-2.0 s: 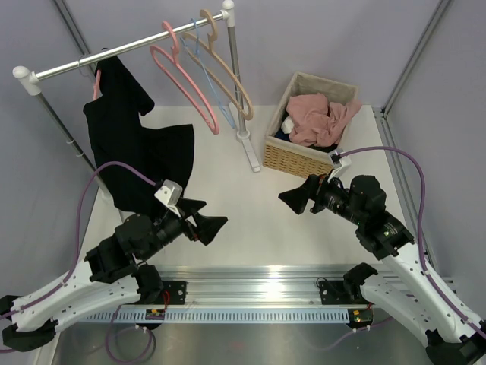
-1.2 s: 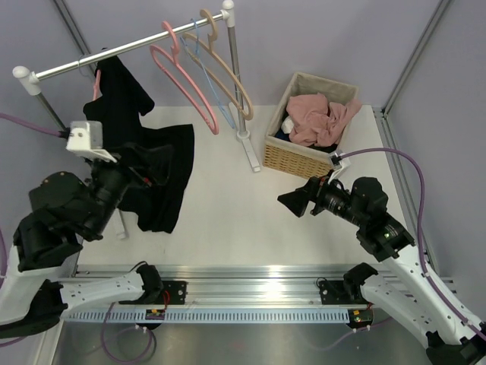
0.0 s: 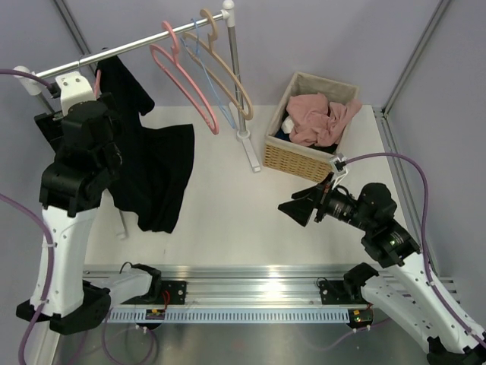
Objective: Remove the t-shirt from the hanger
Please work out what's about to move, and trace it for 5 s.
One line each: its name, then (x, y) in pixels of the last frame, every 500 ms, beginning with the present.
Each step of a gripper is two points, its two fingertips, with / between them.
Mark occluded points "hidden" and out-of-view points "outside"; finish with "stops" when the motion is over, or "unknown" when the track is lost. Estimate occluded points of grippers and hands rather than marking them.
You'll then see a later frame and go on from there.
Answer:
black t-shirt: (139, 150) (139, 151) (139, 151) (143, 151) (146, 155) (159, 173) (196, 193) (234, 201) (250, 212) (250, 213) (253, 216)
pink hanger with metal hook: (101, 96) (102, 96) (100, 96) (109, 91) (117, 100) (145, 137) (208, 185) (244, 199) (266, 220) stops
robot's left gripper: (63, 134)/(103, 120) (91, 133)/(123, 125) (108, 133)/(122, 131) (108, 123)/(110, 123) (117, 144)/(118, 143) (141, 177)/(142, 176) (188, 221)/(189, 221) (219, 231)/(220, 232) (233, 238)/(234, 239) stops
robot's right gripper: (279, 205)/(292, 195) (287, 211)/(297, 197) (286, 212)/(297, 198) (285, 212)/(295, 198) (285, 214)/(295, 200) (287, 212)/(299, 196) (278, 202)/(285, 178) (264, 199)/(267, 172) (275, 215)/(278, 187) (270, 212)/(274, 189) (264, 205)/(264, 200)

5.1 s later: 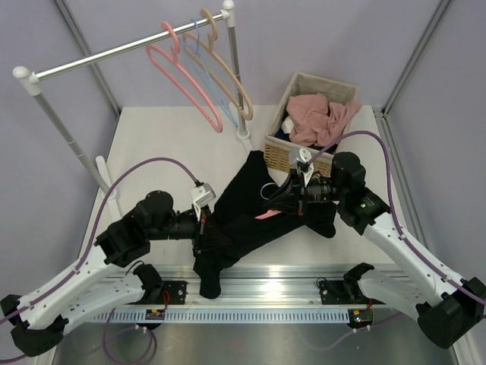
black t-shirt: (254, 217) (253, 217) (259, 216) (265, 217) (258, 215) (264, 215) (270, 216) (274, 219) (272, 221) stops
pink hanger with metal hook: (267, 217) (273, 218) (293, 209) (302, 199) (311, 194) (301, 178) (288, 175) (274, 192) (269, 198) (267, 201) (260, 204)
robot's left gripper: (232, 239)/(232, 240) (230, 225)/(238, 246) (220, 230)/(222, 240) (202, 212)/(202, 212) (186, 206)/(186, 206) (172, 212)/(173, 213) (198, 209)/(220, 219) (178, 199)/(194, 223) (224, 196)/(240, 215) (239, 201)/(245, 209) (244, 210)/(245, 210)
robot's right gripper: (264, 205)/(264, 203) (269, 208)/(269, 208) (287, 196)/(287, 196) (297, 184)/(297, 184) (305, 180)/(305, 180) (305, 163)/(305, 163) (295, 154)/(295, 154) (279, 178)/(279, 178) (269, 185)/(269, 185) (269, 185)/(269, 185) (266, 188)/(269, 181)

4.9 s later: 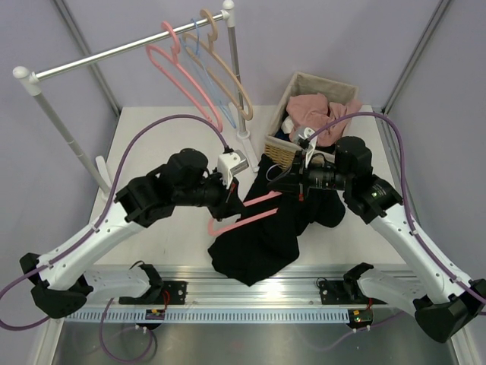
black t-shirt: (270, 221) (266, 221) (255, 221) (254, 218) (254, 221) stops
pink hanger with metal hook: (267, 202) (243, 208) (222, 200) (222, 193) (223, 198) (196, 221) (162, 200) (125, 138) (135, 117) (129, 110) (114, 89)
robot's left gripper: (246, 209)/(246, 210) (222, 215)/(222, 215) (202, 214)/(202, 215) (203, 207)/(204, 207) (206, 211)/(206, 212) (177, 231)/(178, 231) (147, 214)/(148, 214) (117, 162)/(118, 162) (139, 130)/(140, 130) (131, 119)/(132, 119) (118, 109)/(119, 109)
robot's right gripper: (268, 185)/(268, 185) (270, 181)/(286, 165) (273, 199)/(289, 184) (259, 206)/(274, 192) (254, 206)/(255, 206) (269, 189)/(269, 189) (273, 189)/(287, 187) (274, 191)/(296, 183) (280, 196)/(302, 184) stops

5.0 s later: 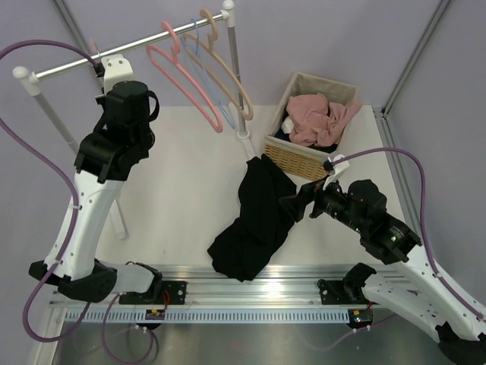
black t-shirt: (256, 222) (256, 222) (256, 222) (256, 222) (256, 222) (255, 222) (251, 220) (262, 200) (311, 135) (358, 68) (332, 85)
pink hanger with metal hook: (114, 89) (117, 91) (119, 94) (122, 91) (125, 94) (127, 97) (126, 97) stops
robot's left gripper: (118, 109)/(119, 109) (120, 105)/(121, 105) (123, 107)/(124, 107) (113, 114)/(146, 104) (108, 127)/(144, 120) (119, 150)/(153, 149) (169, 171)/(191, 181) (172, 180)/(191, 196) (163, 192)/(183, 211) (169, 199)/(185, 217) (169, 205)/(186, 224)
robot's right gripper: (280, 199)/(302, 186) (284, 199)/(305, 186) (284, 200)/(305, 186) (285, 201)/(305, 187) (270, 201)/(291, 190) (262, 212)/(285, 206) (247, 214)/(266, 210) (267, 208)/(267, 208) (326, 138)/(326, 138) (360, 65)/(361, 65) (332, 76)/(332, 76)

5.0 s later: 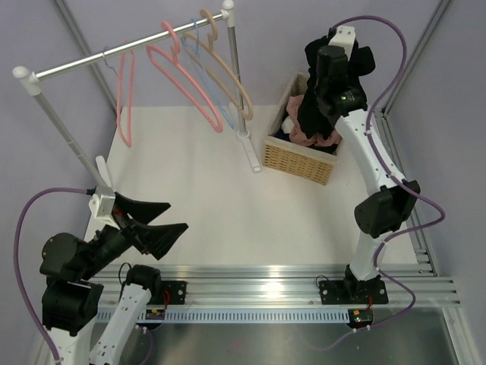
black t-shirt: (333, 82) (325, 109) (319, 109) stops
robot's left gripper: (170, 204)/(187, 223) (171, 205)/(188, 223) (171, 204)/(188, 222) (171, 201)/(188, 220) (171, 200)/(188, 219) (172, 200)/(189, 218) (174, 198)/(190, 216) (174, 198)/(190, 216) (173, 198)/(190, 215) (175, 186)/(194, 197) (170, 191)/(191, 203)
robot's right gripper: (334, 71)/(334, 71) (333, 105)/(333, 106) (308, 111)/(308, 111) (298, 108)/(315, 111) (309, 85)/(323, 87) (341, 87)/(341, 87) (319, 109)/(319, 109) (322, 100)/(322, 100) (313, 120)/(313, 120) (318, 116)/(330, 118) (301, 180)/(324, 178)

